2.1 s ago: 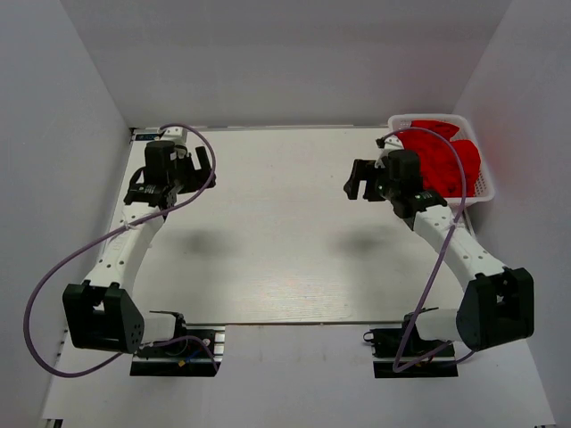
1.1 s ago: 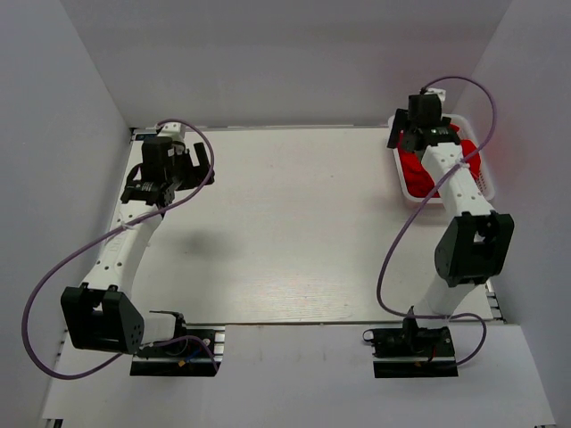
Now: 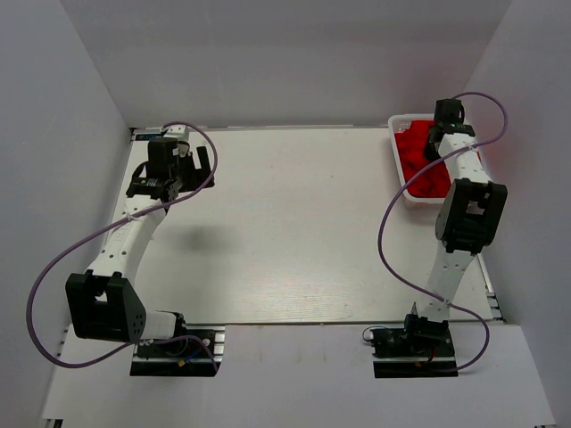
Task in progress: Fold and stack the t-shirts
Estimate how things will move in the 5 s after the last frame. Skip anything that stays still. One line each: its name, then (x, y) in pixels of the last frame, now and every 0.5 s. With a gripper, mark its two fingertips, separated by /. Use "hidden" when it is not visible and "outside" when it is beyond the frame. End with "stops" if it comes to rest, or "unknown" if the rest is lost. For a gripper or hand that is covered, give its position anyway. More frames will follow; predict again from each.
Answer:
red t-shirt: (436, 159) (436, 141) (417, 84) (316, 156) (313, 188) (309, 220) stops
robot's left gripper: (184, 180)/(213, 176) (191, 176)/(218, 173) (194, 171)/(221, 169) (188, 174)/(216, 169) (191, 194)/(218, 188) (200, 202)/(226, 197) (237, 222)/(262, 225) (242, 236)/(265, 243) (264, 230)/(264, 230) (266, 225)/(266, 225) (264, 222)/(264, 222)
robot's right gripper: (435, 160)/(435, 160) (469, 97)/(469, 97) (452, 16)/(452, 16) (337, 107)/(337, 107) (316, 207)/(330, 204) (346, 187)/(373, 185) (352, 219)/(379, 217) (328, 236)/(350, 224) (320, 254)/(339, 238) (301, 271)/(317, 253) (290, 266)/(306, 249)

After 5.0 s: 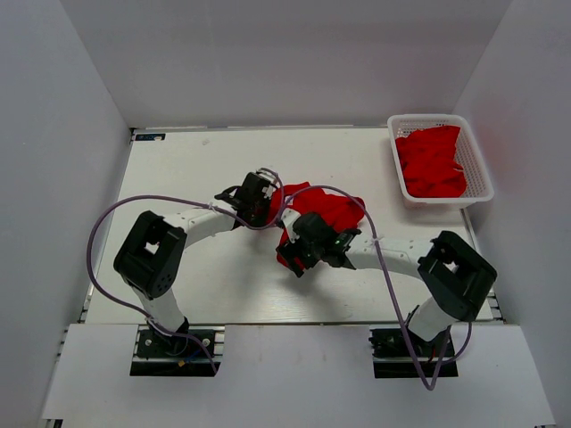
red t-shirt: (310, 222) (313, 220) (310, 210) (306, 188) (313, 137) (311, 107) (303, 141) (295, 174) (299, 208) (299, 217) (299, 217)
robot's left gripper: (264, 222)/(264, 222) (263, 221)/(263, 221) (253, 190)/(253, 190) (219, 152)/(219, 152) (213, 55)/(213, 55) (195, 101)/(195, 101) (208, 169)/(208, 169) (150, 120)/(150, 120) (214, 138)/(214, 138) (206, 152)/(232, 150) (198, 226)/(225, 217)
robot's right gripper: (290, 266)/(306, 249) (301, 254)/(301, 254) (336, 214)/(336, 214) (404, 161)/(404, 161) (402, 53)/(402, 53) (396, 102)/(396, 102) (392, 177)/(392, 177) (443, 141)/(443, 141) (380, 146)/(380, 146) (353, 144)/(379, 143) (362, 196)/(389, 199)

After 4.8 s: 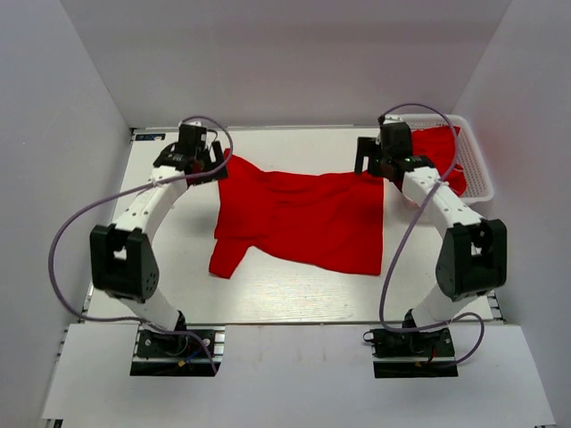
red t-shirt: (299, 217) (299, 217) (299, 217) (299, 217) (299, 216) (298, 210) (291, 163) (298, 143) (296, 176) (296, 211) (283, 235)
robot's left gripper: (195, 182)/(222, 176) (200, 268)/(224, 258) (215, 270)/(219, 268) (221, 268)/(221, 268) (220, 267)/(220, 267) (218, 239)/(218, 239) (179, 108)/(179, 108) (102, 46)/(102, 46) (18, 29)/(18, 29) (206, 94)/(206, 94) (213, 135)/(237, 139)
robot's right gripper: (358, 168)/(385, 169) (367, 223)/(393, 230) (371, 234)/(397, 243) (370, 252)/(395, 263) (367, 264)/(380, 271) (371, 250)/(371, 250) (413, 132)/(413, 132) (497, 75)/(497, 75) (550, 78)/(550, 78) (392, 130)/(392, 130) (340, 140)/(364, 143)

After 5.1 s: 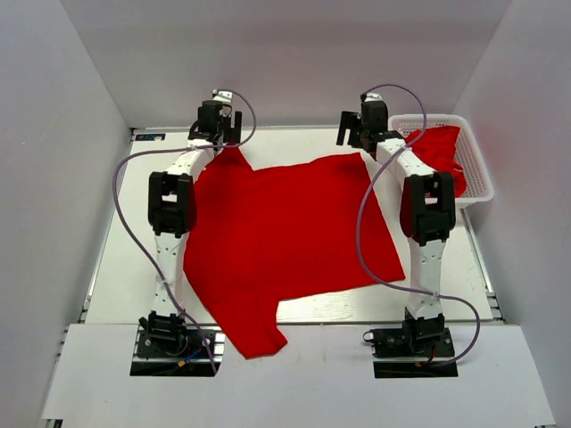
red t-shirt: (281, 239) (281, 239) (281, 231) (280, 220) (279, 197) (278, 190) stops
robot's left gripper: (212, 130)/(236, 134) (199, 144)/(225, 144) (198, 202)/(224, 197) (202, 205)/(227, 200) (209, 161)/(232, 158) (212, 148)/(234, 148) (194, 177)/(221, 171) (192, 272)/(220, 262) (201, 287)/(228, 278) (207, 288)/(226, 283) (223, 283)/(223, 283)
robot's right gripper: (340, 138)/(364, 141) (347, 152)/(372, 155) (349, 193)/(374, 197) (344, 192)/(368, 195) (339, 160)/(361, 162) (338, 151)/(360, 151) (355, 167)/(381, 170) (363, 212)/(390, 218) (366, 219)/(393, 225) stops

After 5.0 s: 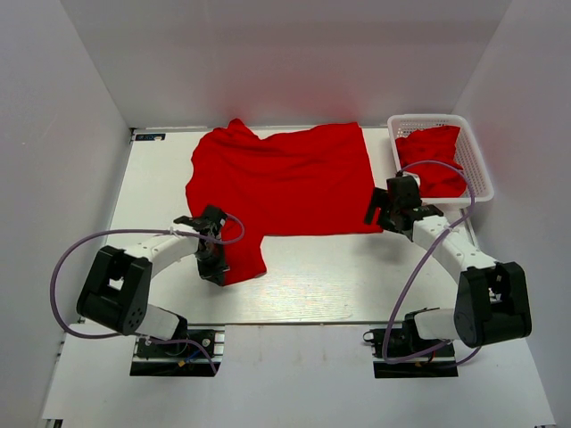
red t-shirt: (277, 190) (277, 190) (277, 190) (278, 192) (280, 200) (281, 208) (285, 199) (287, 190) (288, 184) stops
robot's left gripper: (223, 283)/(223, 283) (224, 282)/(224, 282) (224, 279)/(224, 279) (221, 280)/(221, 280) (213, 299)/(213, 299) (219, 294)/(219, 294) (236, 234)/(236, 234) (231, 196)/(231, 196) (226, 183)/(226, 183) (222, 168)/(222, 168) (217, 167)/(228, 165)
robot's right gripper: (369, 219)/(396, 227) (368, 225)/(394, 233) (370, 226)/(387, 232) (379, 233)/(379, 233) (383, 255)/(383, 255) (384, 259)/(384, 259) (381, 237)/(381, 237) (382, 211)/(382, 211) (384, 198)/(384, 198) (383, 194)/(383, 194) (376, 186)/(384, 187)

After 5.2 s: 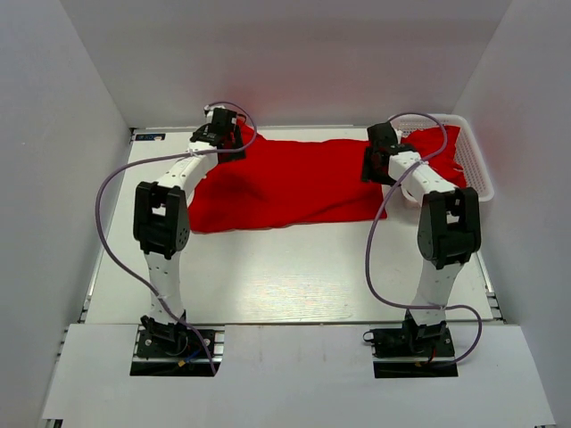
robot's left gripper: (209, 161)/(234, 156) (207, 181)/(233, 176) (211, 218)/(237, 212) (203, 219)/(228, 211) (198, 212)/(222, 202) (199, 208)/(217, 202) (201, 201)/(219, 198) (211, 194)/(211, 194) (203, 190)/(203, 190) (210, 187)/(219, 186) (213, 179)/(225, 178)
robot's right gripper: (370, 182)/(391, 184) (355, 187)/(381, 189) (337, 197)/(360, 198) (326, 190)/(348, 192) (340, 184)/(364, 187) (366, 204)/(393, 208) (371, 206)/(397, 212) (372, 211)/(385, 214) (380, 214)/(382, 214) stops

